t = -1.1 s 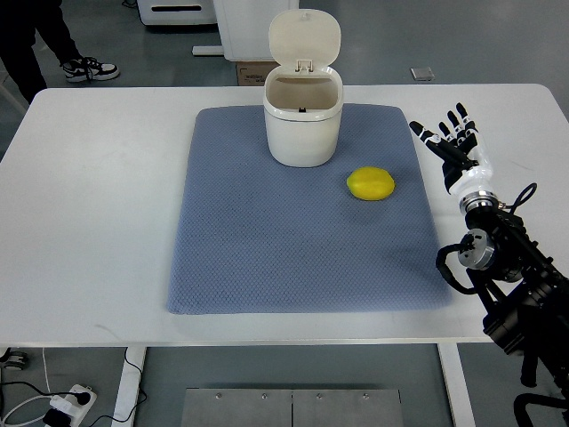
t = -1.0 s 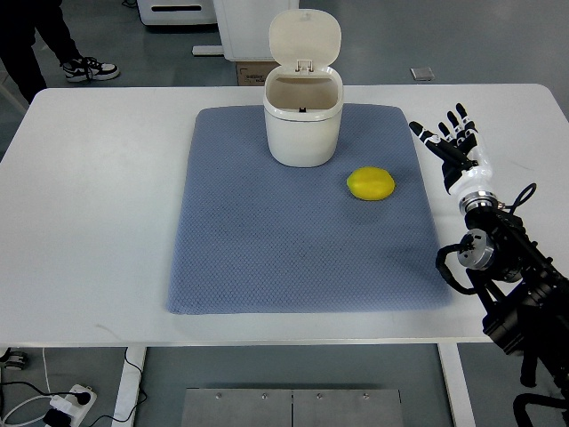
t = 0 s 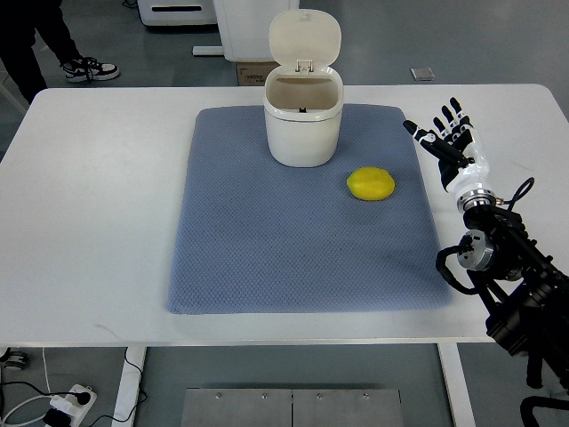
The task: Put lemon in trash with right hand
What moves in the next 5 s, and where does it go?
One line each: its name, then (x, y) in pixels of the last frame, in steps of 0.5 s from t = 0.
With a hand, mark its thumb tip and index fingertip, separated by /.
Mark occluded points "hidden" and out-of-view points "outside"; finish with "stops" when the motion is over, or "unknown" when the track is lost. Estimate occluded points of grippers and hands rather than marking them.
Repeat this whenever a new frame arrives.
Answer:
yellow lemon: (371, 183) (371, 183) (371, 183) (371, 183) (371, 183) (371, 183) (372, 183) (374, 176) (384, 144) (388, 96) (363, 61)
black and white robot hand: (405, 124)/(453, 99) (400, 131)/(447, 99) (394, 138)/(441, 99) (378, 156)/(417, 104) (366, 182)/(399, 122) (358, 202)/(387, 139) (357, 207)/(375, 155) (363, 192)/(374, 156) (373, 157)/(384, 125) (376, 110)/(387, 76) (352, 78)/(359, 39)

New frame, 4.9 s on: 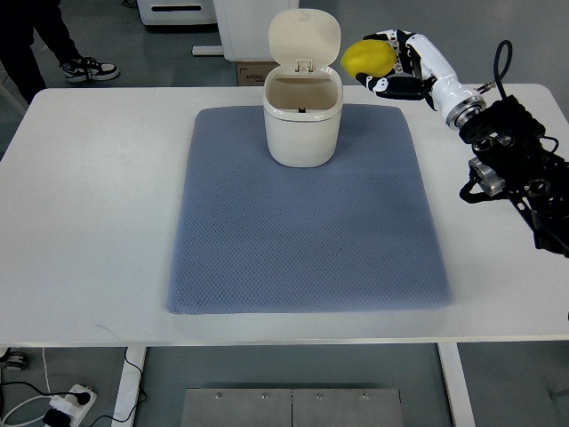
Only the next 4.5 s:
yellow lemon: (368, 60) (338, 69) (321, 75) hidden hidden hidden hidden hidden hidden hidden
black and white robot hand: (357, 77)/(365, 37) (329, 87)/(332, 47) (314, 95)/(317, 49) (318, 100)/(325, 39) (323, 105)/(334, 29) (348, 101)/(369, 33) (386, 92)/(423, 45) (413, 91)/(454, 66) (420, 107)/(459, 86) (421, 115)/(458, 99)

